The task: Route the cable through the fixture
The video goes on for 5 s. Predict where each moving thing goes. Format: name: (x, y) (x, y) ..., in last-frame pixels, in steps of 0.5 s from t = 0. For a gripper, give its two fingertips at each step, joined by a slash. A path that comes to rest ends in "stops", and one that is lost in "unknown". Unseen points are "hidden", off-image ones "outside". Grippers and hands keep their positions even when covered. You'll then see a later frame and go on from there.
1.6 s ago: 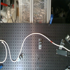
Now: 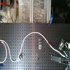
white cable with red marking: (25, 47) (24, 48) (24, 47) (24, 46) (24, 45) (23, 45) (22, 43) (21, 42) (19, 41) (17, 40) (17, 41)
robot's right gripper: (65, 56)/(65, 56) (64, 59)/(64, 58) (63, 55)/(63, 54) (63, 54)/(63, 53) (63, 51)/(63, 50) (62, 47)/(62, 46) (60, 45)/(60, 44) (58, 43)/(58, 43) (55, 42)/(55, 41) (49, 43)/(49, 42) (48, 45)/(48, 44)

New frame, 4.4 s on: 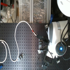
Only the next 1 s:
robot's right gripper: (49, 42)/(49, 42) (48, 45)/(48, 44) (49, 45)/(49, 45)

